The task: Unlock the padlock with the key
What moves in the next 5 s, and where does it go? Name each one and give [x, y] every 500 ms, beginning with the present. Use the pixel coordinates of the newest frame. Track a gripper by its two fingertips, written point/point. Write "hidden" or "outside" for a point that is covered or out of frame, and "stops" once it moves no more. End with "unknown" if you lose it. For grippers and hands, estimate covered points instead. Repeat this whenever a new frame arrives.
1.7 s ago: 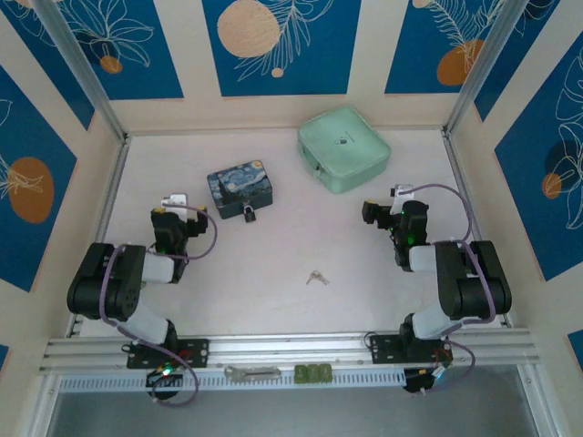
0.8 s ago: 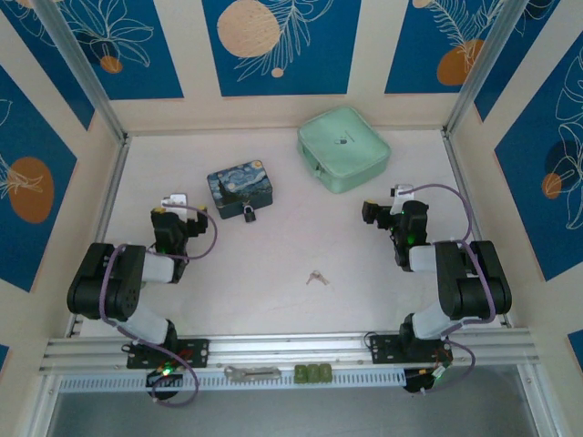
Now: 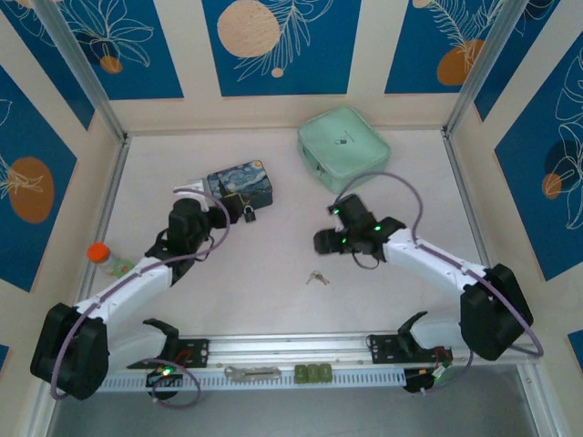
small silver keys: [317, 278] [317, 278] [317, 278] [317, 278] [318, 278] [317, 277] [310, 264] [301, 243] [299, 238] [300, 235] [302, 233]
robot's left gripper: [204, 200]/[234, 195] [208, 213]/[235, 205] [202, 207]/[229, 198] [202, 207]/[228, 197] [209, 209]/[234, 199] [244, 228]/[267, 219] [263, 222]/[281, 213] [283, 228]/[297, 220] [298, 225]/[300, 223] [300, 220]/[300, 220] [303, 220]/[303, 220]
robot's right gripper: [321, 243]/[342, 239] [318, 285]/[336, 273] [312, 273]/[330, 261] [301, 260]/[319, 251] [313, 278]/[327, 272] [319, 271]/[320, 271] [311, 251]/[311, 251] [306, 242]/[306, 242] [302, 240]/[302, 240] [309, 233]/[323, 229] [312, 235]/[323, 231]

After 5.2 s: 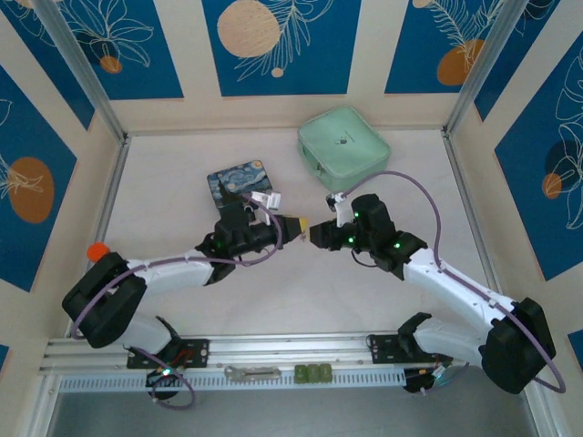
small silver keys: [303, 233] [304, 226] [305, 223] [305, 224] [302, 226] [302, 226] [295, 217] hidden hidden [302, 213] [305, 213]
robot's left gripper: [305, 220]/[305, 220] [307, 213]/[307, 213] [299, 213]/[306, 214] [280, 208]/[296, 208] [283, 211]/[300, 208] [257, 217]/[278, 212] [283, 214]/[295, 204] [292, 214]/[296, 209] [292, 213]/[292, 213] [299, 201]/[299, 201] [305, 202]/[305, 202]
robot's right gripper: [310, 230]/[319, 227] [301, 227]/[306, 225] [305, 224]/[305, 224] [309, 230]/[309, 230] [302, 230]/[302, 230] [304, 230]/[304, 230] [300, 222]/[300, 222] [297, 217]/[297, 217] [294, 223]/[303, 216] [310, 207]/[317, 204] [307, 210]/[310, 208]

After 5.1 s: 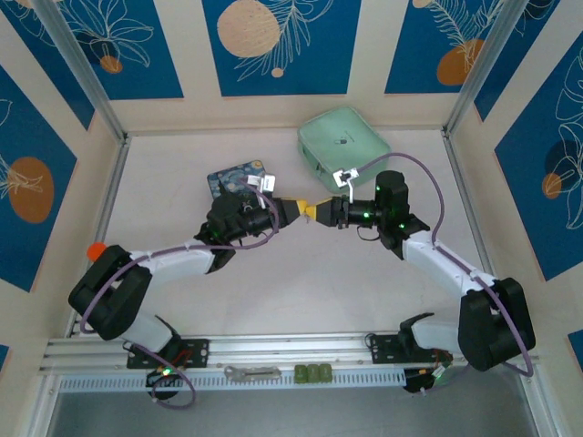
blue Starry Night tin box: [240, 189] [240, 189] [240, 189] [240, 189] [240, 189] [240, 188] [241, 187] [249, 188] [259, 184] stops
small black padlock: hidden hidden hidden hidden hidden hidden hidden [263, 212] [271, 197] stops
small silver keys: [306, 213] [305, 213] [304, 215] [306, 214] [310, 220] [313, 221] [312, 218] [310, 224] [299, 222] [290, 216] [283, 212]
robot's left gripper: [305, 202]/[305, 202] [305, 202]/[305, 202] [305, 201]/[305, 201] [258, 188]/[276, 189] [231, 217]/[254, 213] [242, 215]/[259, 212] [253, 213]/[257, 212] [264, 213]/[265, 213] [273, 195]/[274, 194] stops
robot's right gripper: [307, 210]/[310, 208] [305, 209]/[306, 208] [305, 207]/[305, 207] [309, 216]/[309, 216] [316, 219]/[316, 219] [317, 221]/[318, 221] [316, 218]/[316, 218] [313, 224]/[313, 224] [299, 226]/[299, 226] [287, 216]/[287, 216] [286, 211]/[286, 211]

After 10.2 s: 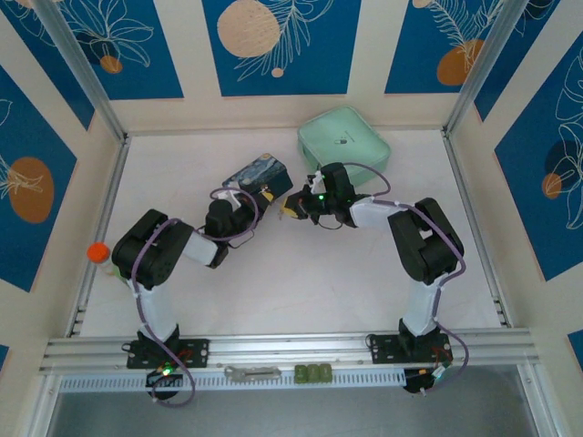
blue Starry Night tin box: [258, 185] [263, 187] [269, 189] [273, 192] stops
small black padlock: [270, 197] [273, 200] [276, 203] [279, 205] stops
small silver keys: [281, 208] [284, 212] [288, 216] stops
robot's left gripper: [272, 200]/[272, 199] [274, 202]/[275, 200] [278, 204]/[279, 203] [280, 206]/[281, 205] stops
robot's right gripper: [282, 207]/[282, 207] [285, 211]/[285, 211] [290, 214]/[290, 214] [293, 221]/[293, 221] [295, 219]/[295, 219] stops

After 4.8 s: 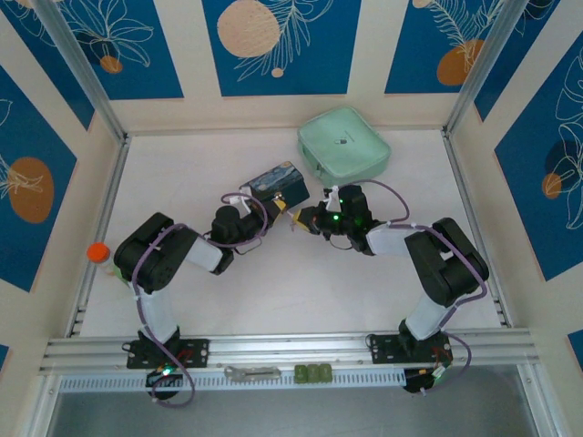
blue Starry Night tin box: [274, 192] [274, 192] [273, 190] [273, 190] [271, 190] [267, 192] [268, 198] [272, 202] [274, 207] stops
small black padlock: [281, 205] [281, 205] [279, 204] [279, 204] [278, 205] [271, 194] [275, 211] [278, 223] [279, 233] stops
small silver keys: [292, 218] [291, 217] [288, 214] [286, 212] [284, 214] [277, 202] [281, 220] [285, 232] [288, 243] stops
robot's left gripper: [283, 207]/[283, 206] [284, 207]/[284, 206] [282, 206]/[283, 205] [282, 206]/[282, 205] [281, 207]/[282, 206] [273, 194]/[274, 193] [277, 212]/[278, 212] [281, 225]/[282, 224] [277, 232]/[278, 231] [264, 239]/[272, 228] [230, 223]/[243, 207]
robot's right gripper: [295, 218]/[295, 218] [296, 217]/[296, 217] [292, 212]/[292, 213] [290, 209]/[290, 210] [288, 211]/[288, 212] [279, 199]/[279, 199] [285, 218]/[285, 218] [292, 225]/[292, 231] [316, 220]/[321, 230] [315, 221]/[328, 228] [266, 231]/[281, 226]

